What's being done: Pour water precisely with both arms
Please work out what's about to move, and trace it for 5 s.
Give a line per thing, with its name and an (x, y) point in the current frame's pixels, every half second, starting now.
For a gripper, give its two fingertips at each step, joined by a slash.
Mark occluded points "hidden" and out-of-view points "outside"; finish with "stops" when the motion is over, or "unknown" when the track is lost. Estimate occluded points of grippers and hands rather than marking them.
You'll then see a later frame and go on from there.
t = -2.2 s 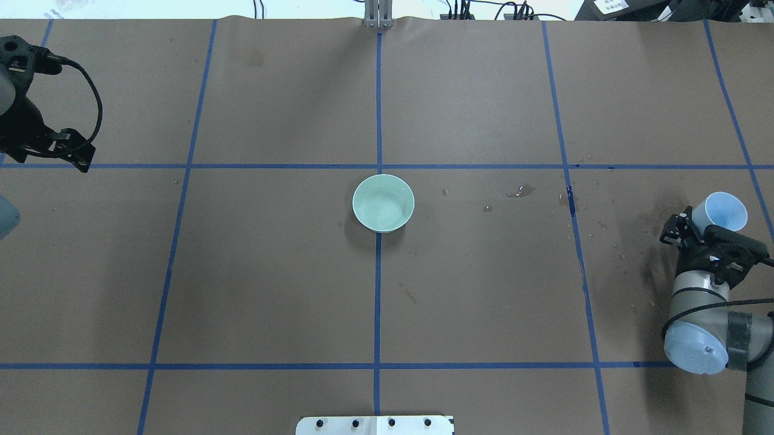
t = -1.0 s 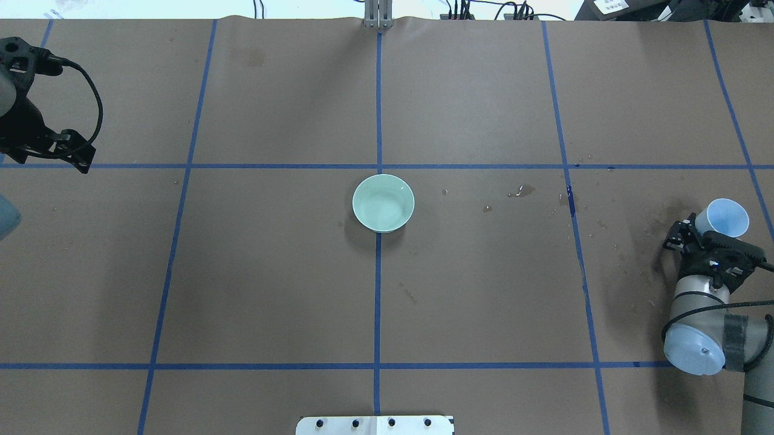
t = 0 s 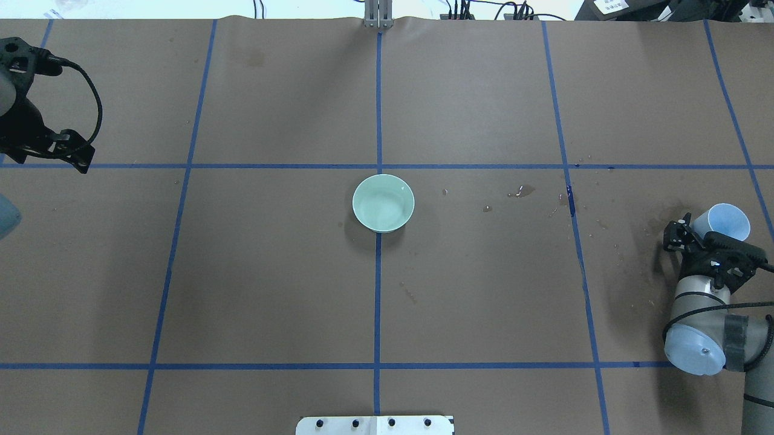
robot's left gripper: (25, 158)/(83, 168) (25, 158)/(83, 168) (24, 158)/(82, 168) (24, 158)/(82, 168) (24, 158)/(82, 168) (24, 158)/(82, 168) (24, 158)/(82, 168) (24, 158)/(82, 168) (50, 147)/(106, 156) (167, 129)/(218, 129) (267, 163)/(311, 154)
robot's right gripper: (689, 218)/(737, 235) (686, 218)/(734, 236) (692, 223)/(742, 240) (692, 226)/(743, 245) (687, 236)/(738, 254) (684, 247)/(741, 268) (665, 236)/(729, 257) (645, 189)/(714, 201) (657, 125)/(729, 119) (700, 68)/(768, 55) (766, 45)/outside

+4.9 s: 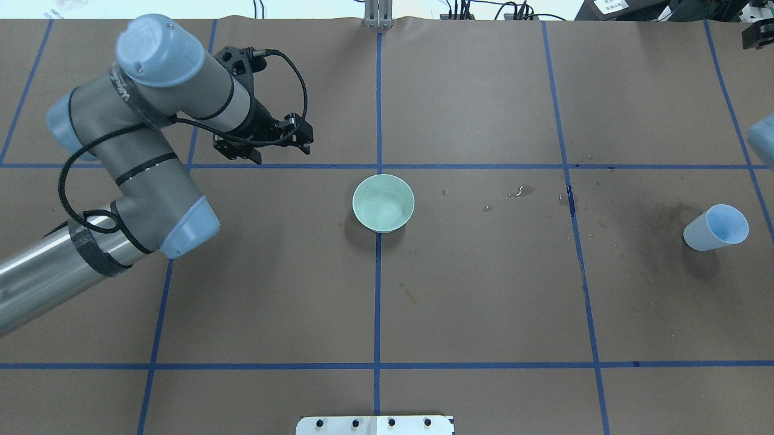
pale green bowl: (383, 203) (383, 203) (383, 203) (383, 203) (383, 203) (383, 203) (383, 203) (383, 200) (361, 191) (293, 176) (202, 166)
robot's left gripper: (257, 155)/(301, 147) (310, 204)/(354, 196) (341, 215)/(384, 209) (345, 213)/(384, 208) (351, 212)/(376, 209) (352, 208)/(369, 206) (352, 208)/(363, 206) (355, 206)/(357, 205) (352, 196)/(353, 196) (291, 176)/(292, 176) (172, 170)/(174, 170)
robot's right gripper: (758, 46)/outside outside outside outside outside outside outside outside outside outside outside

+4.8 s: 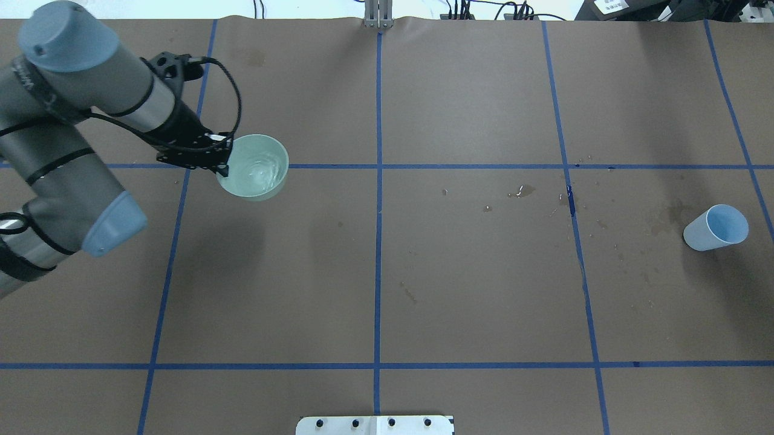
pale green bowl: (253, 167) (130, 166) (79, 174) (34, 184) (38, 195) (51, 206) (65, 218) (72, 227) stops
robot's left gripper: (225, 171)/(226, 171) (103, 167)/(104, 167) (17, 175)/(18, 175) (5, 186)/(6, 186) (12, 197)/(13, 196) (32, 210)/(33, 210) (41, 219)/(42, 219) (44, 225)/(48, 225) (45, 229)/(54, 229) (26, 227)/(60, 228) (18, 212)/(58, 214)

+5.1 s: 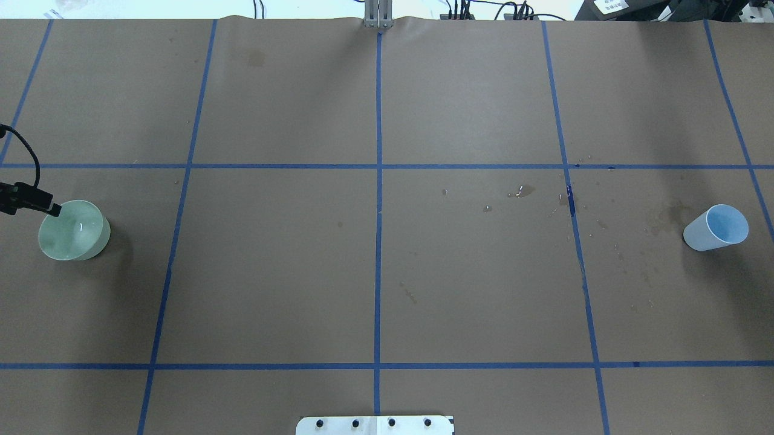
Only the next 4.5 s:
robot's left gripper: (16, 209)/(57, 211) outside/(26, 160) outside outside outside outside stops

